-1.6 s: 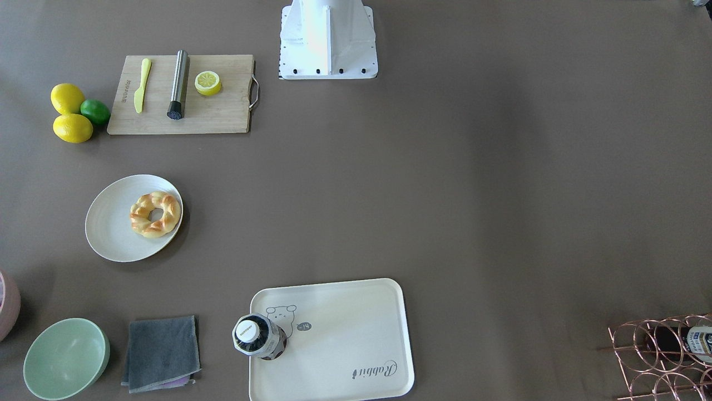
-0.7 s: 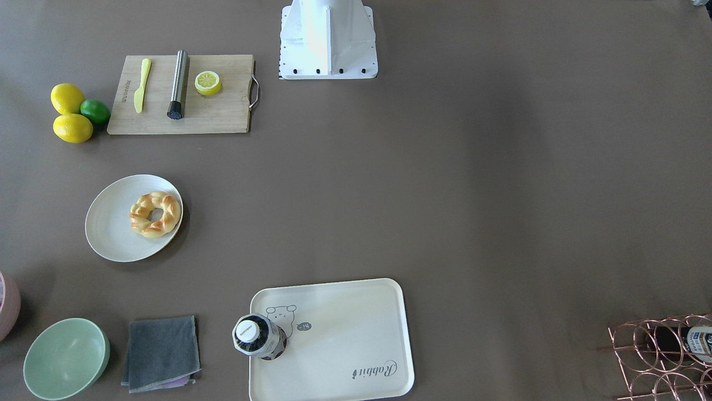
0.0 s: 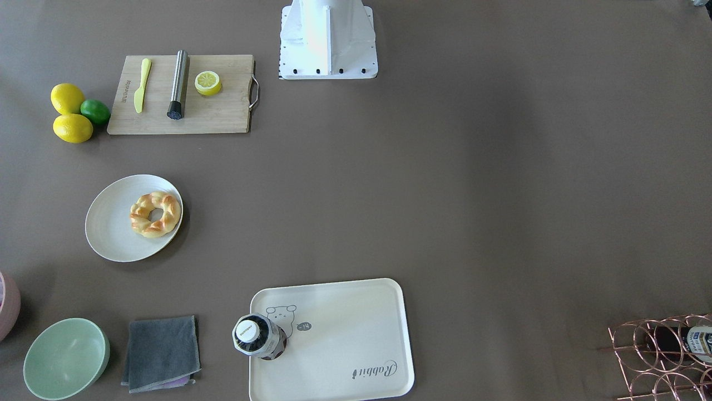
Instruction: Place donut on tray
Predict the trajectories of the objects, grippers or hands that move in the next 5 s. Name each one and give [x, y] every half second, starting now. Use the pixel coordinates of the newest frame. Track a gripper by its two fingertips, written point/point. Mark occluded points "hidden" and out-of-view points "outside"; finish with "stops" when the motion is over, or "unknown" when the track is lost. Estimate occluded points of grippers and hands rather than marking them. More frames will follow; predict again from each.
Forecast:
white round plate: [133, 218] [133, 218] [133, 218] [133, 218] [133, 218] [133, 218] [134, 218] [139, 215] [145, 211] [207, 204] [287, 195]
golden twisted donut: [155, 215] [155, 215] [155, 215] [155, 215] [155, 215] [155, 215] [155, 214] [159, 211] [164, 207] [222, 200] [297, 191]
robot's left gripper: outside outside outside outside outside outside outside outside outside outside outside/[693, 158]
robot's right gripper: outside outside outside outside outside [91, 220]/[54, 221] [118, 213]/[85, 215] [103, 208]/[86, 209] [103, 208]/[101, 208] [141, 207]/[139, 208] [229, 203]/[228, 203]

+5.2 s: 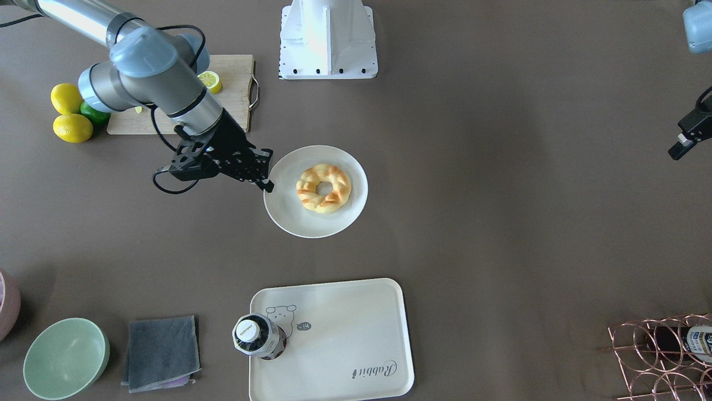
white round plate: [316, 192] [433, 137] [483, 130] [514, 127] [516, 127] [517, 127] [517, 128] [517, 128] [514, 131] [507, 159] [491, 195]
golden twisted donut: [324, 188] [436, 138] [485, 131] [514, 128] [516, 128] [517, 128] [517, 129] [517, 129] [510, 132] [504, 160] [488, 194]
robot's left gripper: outside/[676, 157] [678, 167]/[636, 156] [648, 162]/[610, 150] [623, 144]/[591, 130] [585, 131]/[565, 120] [574, 129]/[557, 120] [565, 127]/[563, 126] [564, 127]/[562, 127] [559, 137]/[558, 136] [552, 163]/[551, 162] [526, 214]/[525, 214]
robot's right gripper: [270, 190]/[269, 190] [385, 129]/[383, 129] [450, 112]/[448, 112] [464, 112]/[462, 112] [465, 112]/[463, 112] [465, 112]/[463, 112] [466, 111]/[464, 111] [468, 111]/[465, 111] [483, 111]/[447, 109] [447, 117]/[399, 117] [353, 157]/[306, 158]

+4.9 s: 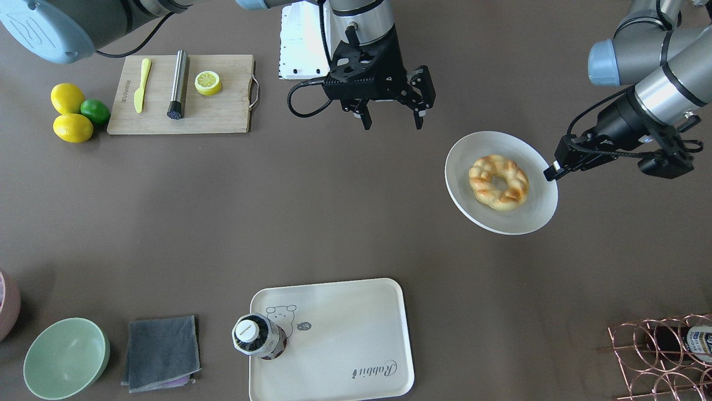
white round plate: [502, 183] [438, 254] [374, 326] [358, 336] [350, 337] [341, 337] stops
golden twisted donut: [498, 183] [437, 252] [375, 322] [358, 331] [349, 332] [339, 332] stops
robot's left gripper: [533, 204]/[532, 204] [466, 255]/[465, 256] [398, 298]/[397, 299] [384, 306]/[383, 307] [378, 290]/[370, 295] [410, 270]/[378, 284] [500, 237]/[463, 243] [650, 217]/[607, 214] outside outside outside
robot's right gripper: [370, 149]/[323, 150] [262, 195]/[213, 198] [155, 215]/[104, 222] [109, 216]/[57, 225] [93, 215]/[41, 224] [83, 215]/[31, 224] [22, 215]/outside outside outside outside outside

